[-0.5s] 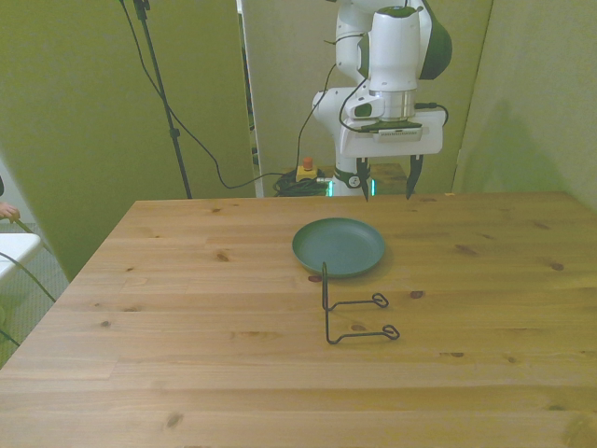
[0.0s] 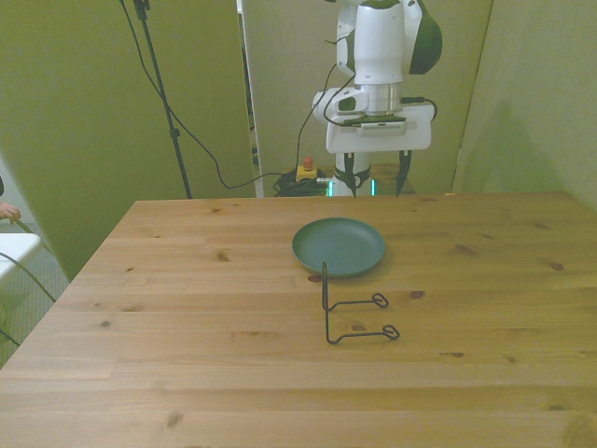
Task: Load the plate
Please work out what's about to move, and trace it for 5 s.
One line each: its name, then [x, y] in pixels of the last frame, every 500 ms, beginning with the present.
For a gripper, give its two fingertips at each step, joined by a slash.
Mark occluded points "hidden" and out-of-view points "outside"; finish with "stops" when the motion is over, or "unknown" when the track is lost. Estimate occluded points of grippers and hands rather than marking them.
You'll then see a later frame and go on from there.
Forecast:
green plate: [339, 247] [339, 247] [339, 247] [339, 247] [339, 247] [339, 247] [339, 247] [340, 247] [340, 247] [347, 247] [355, 243]
robot gripper: [355, 198]/[397, 196] [302, 197]/[344, 196] [249, 197]/[290, 195] [262, 224]/[301, 219] [272, 242]/[310, 237] [279, 246]/[317, 241] [284, 247]/[316, 243] [289, 247]/[310, 244] [295, 246]/[305, 245] [301, 244]/[304, 244] [309, 234]/[313, 234]

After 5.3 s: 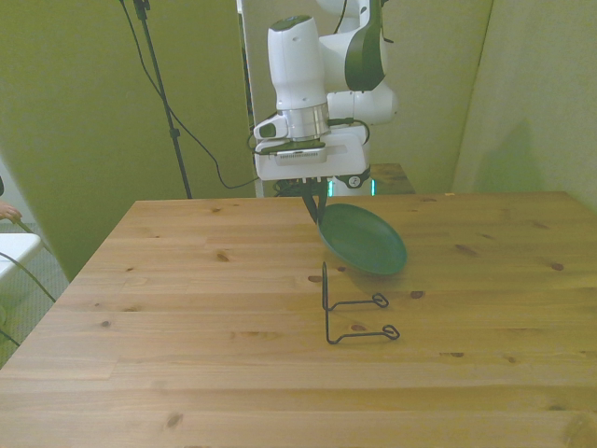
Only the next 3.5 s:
green plate: [362, 239] [390, 223] [382, 222] [387, 234] [373, 244] [349, 252] [344, 264] [353, 278]
robot gripper: [316, 225]/[320, 225] [343, 205]/[347, 205] [343, 188]/[346, 189] [354, 187]/[357, 189] [344, 191]/[347, 193] [326, 197]/[328, 199] [322, 210]/[325, 212] [331, 224]/[334, 226]

